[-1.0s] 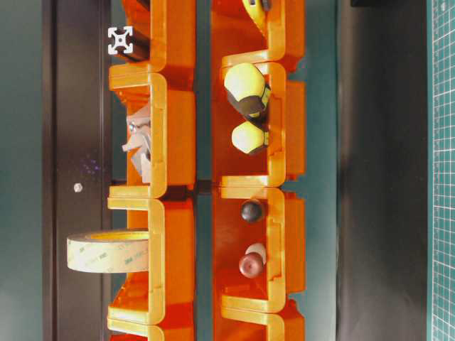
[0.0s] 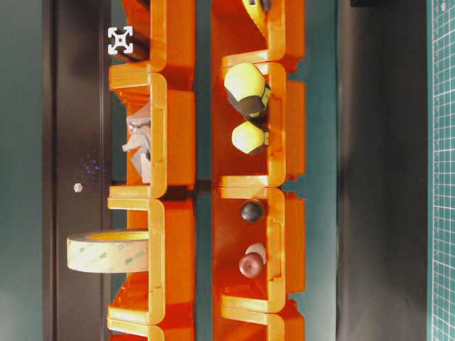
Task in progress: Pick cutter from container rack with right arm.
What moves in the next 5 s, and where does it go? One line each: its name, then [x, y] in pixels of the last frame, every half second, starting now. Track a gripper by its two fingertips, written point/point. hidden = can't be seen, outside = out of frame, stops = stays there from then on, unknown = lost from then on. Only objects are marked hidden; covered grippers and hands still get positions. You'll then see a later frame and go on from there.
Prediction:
yellow utility cutter: [257, 10] [257, 10] [257, 10] [257, 10] [257, 10] [257, 10] [257, 10] [248, 11] [194, 11] [277, 49] [360, 88]

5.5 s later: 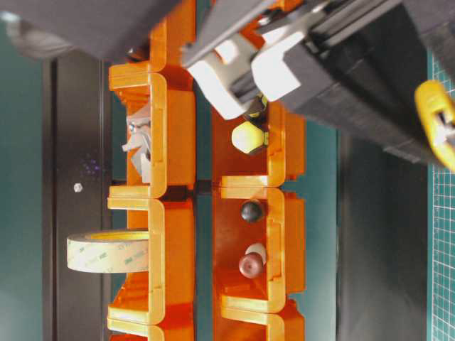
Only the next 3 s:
black robot gripper: [442, 161]/[454, 122] outside outside outside [402, 67]/[452, 26] [319, 49]/[338, 11] [264, 38]/[262, 1]

